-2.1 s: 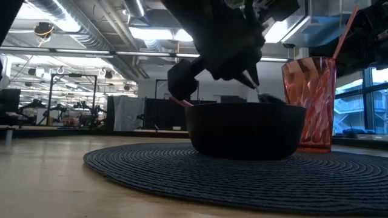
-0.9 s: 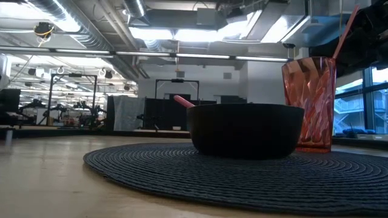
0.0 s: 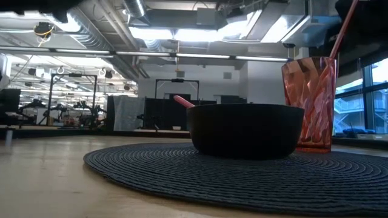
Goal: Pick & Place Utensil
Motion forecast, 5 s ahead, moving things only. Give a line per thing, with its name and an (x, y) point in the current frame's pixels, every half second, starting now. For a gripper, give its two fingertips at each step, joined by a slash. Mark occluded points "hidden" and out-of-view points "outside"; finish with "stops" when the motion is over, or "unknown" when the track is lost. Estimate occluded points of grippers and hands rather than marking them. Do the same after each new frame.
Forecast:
robot's left gripper: outside outside (95, 30)/(95, 30) (95, 34)/(95, 34) (100, 49)/(99, 49) (100, 50)/(100, 50) (104, 56)/(104, 56) stops
robot's right gripper: outside (336, 14)/(336, 14) (325, 36)/(325, 36) (319, 45)/(318, 45) (319, 47)/(318, 47) stops

